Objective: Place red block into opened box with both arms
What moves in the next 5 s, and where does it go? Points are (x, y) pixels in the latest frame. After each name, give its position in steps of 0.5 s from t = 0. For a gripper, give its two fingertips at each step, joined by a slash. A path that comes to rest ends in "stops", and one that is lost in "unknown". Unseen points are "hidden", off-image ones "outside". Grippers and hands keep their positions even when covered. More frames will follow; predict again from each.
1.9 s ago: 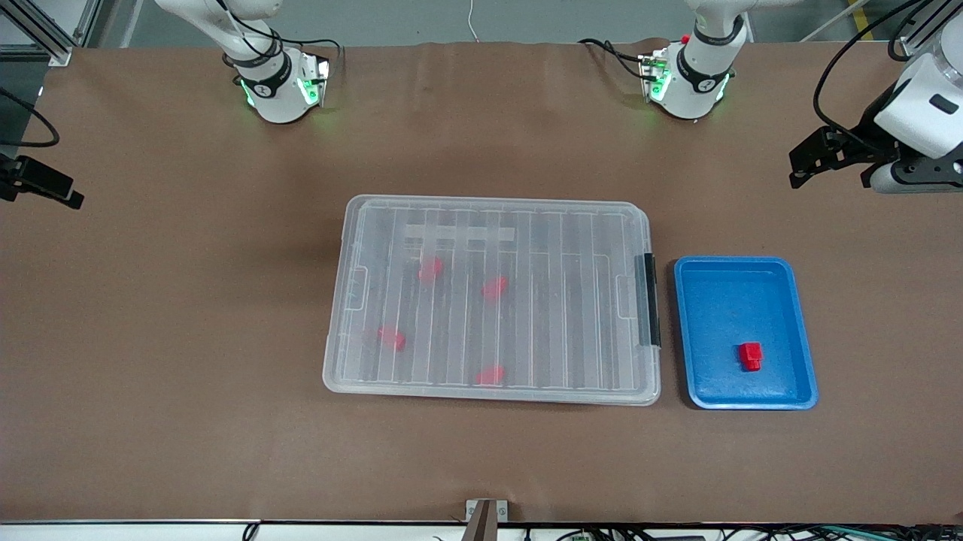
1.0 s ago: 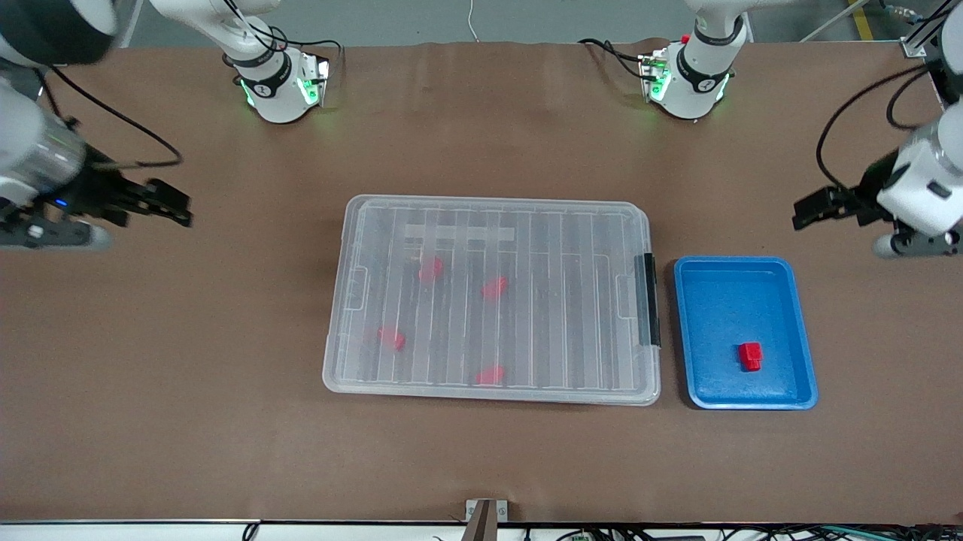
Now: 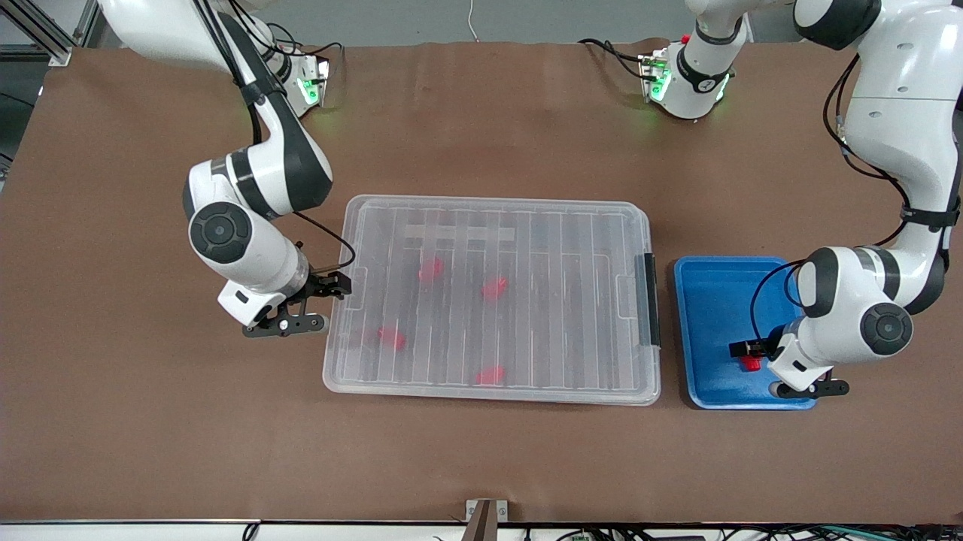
red block: (749, 356) (753, 361) (757, 367) (758, 368) (749, 350) (708, 330) hidden hidden hidden hidden hidden
clear ribbed plastic lid: (494, 299) (494, 299) (494, 299) (493, 299) (491, 299) (476, 298) (446, 298) (415, 298) (383, 298) stops
robot's left gripper: (736, 352)/(777, 349) (732, 353)/(758, 352) (736, 358)/(751, 357) (748, 365)/(765, 364) (755, 347)/(774, 347) (691, 323)/(710, 322) (631, 306)/(650, 303) (610, 303)/(628, 301) (577, 303)/(594, 302) (570, 302)/(585, 301) (560, 300)/(575, 299)
robot's right gripper: (293, 299)/(340, 294) (293, 304)/(340, 299) (292, 306)/(338, 300) (293, 306)/(340, 300) (298, 306)/(344, 300) (288, 310)/(334, 304) (250, 311)/(296, 306) (207, 317)/(253, 310) (185, 321)/(231, 312) (169, 317)/(219, 314) (80, 249)/(140, 257)

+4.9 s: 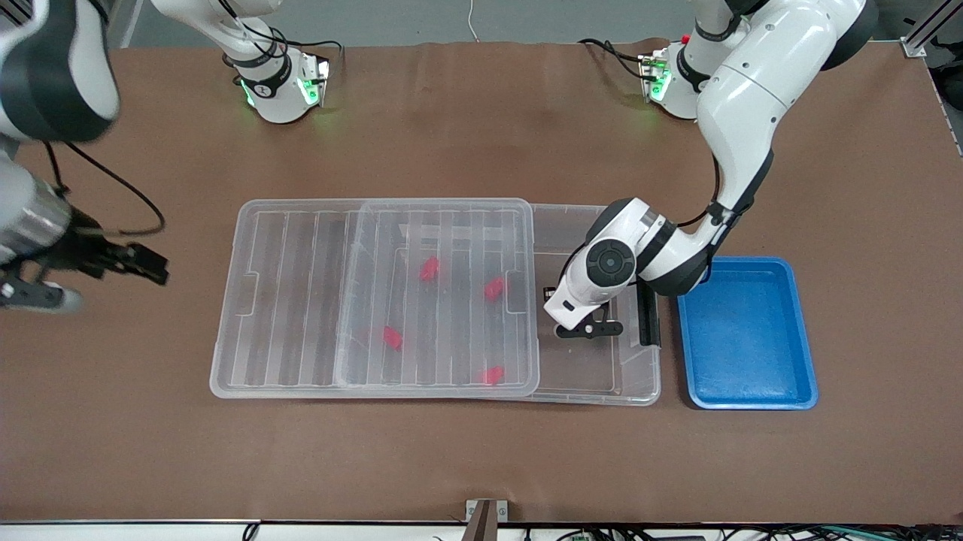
clear ribbed plastic lid: (379, 298) (379, 298) (379, 298) (379, 298) (379, 298) (379, 298) (383, 297) (419, 297) (444, 296) (453, 296) (454, 296)
robot's left gripper: (562, 300)/(577, 299) (561, 302)/(576, 302) (556, 307)/(596, 306) (594, 300)/(644, 297) (707, 287)/(770, 283) (771, 237)/(837, 236) (812, 178)/(881, 182) (807, 165)/(875, 170) (810, 161)/(877, 164) (818, 163)/(885, 165) (818, 163)/(885, 165)
robot's right gripper: (107, 275)/(165, 281) (35, 205)/(93, 218) (35, 204)/(92, 214) (19, 201)/(79, 209) (96, 261)/(139, 256) (179, 298)/(181, 298) (225, 297)/(225, 297) (270, 290)/(270, 290) (292, 289)/(292, 289) stops

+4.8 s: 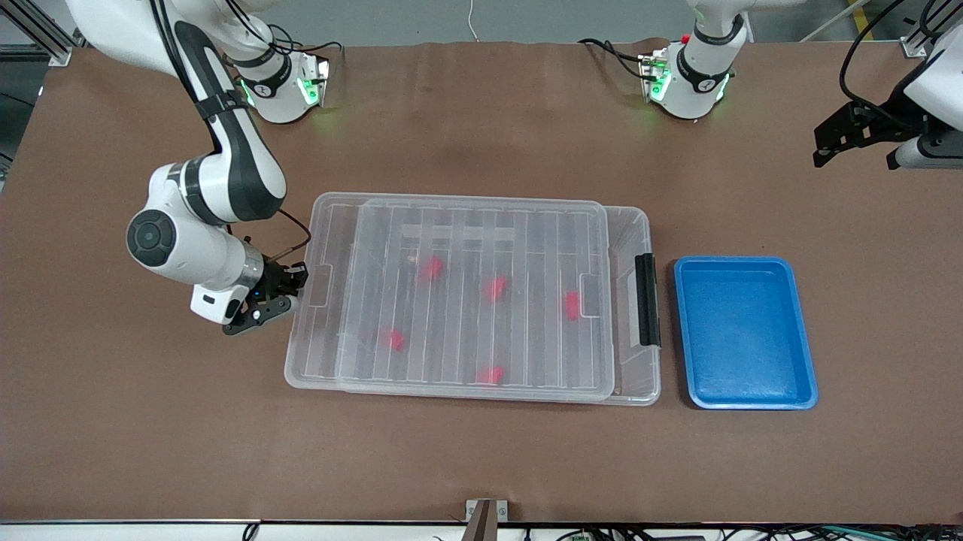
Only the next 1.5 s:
robot's right gripper: (299, 291)/(300, 291) (236, 294)/(253, 291) (67, 206)/(122, 208) (16, 174)/(78, 179)

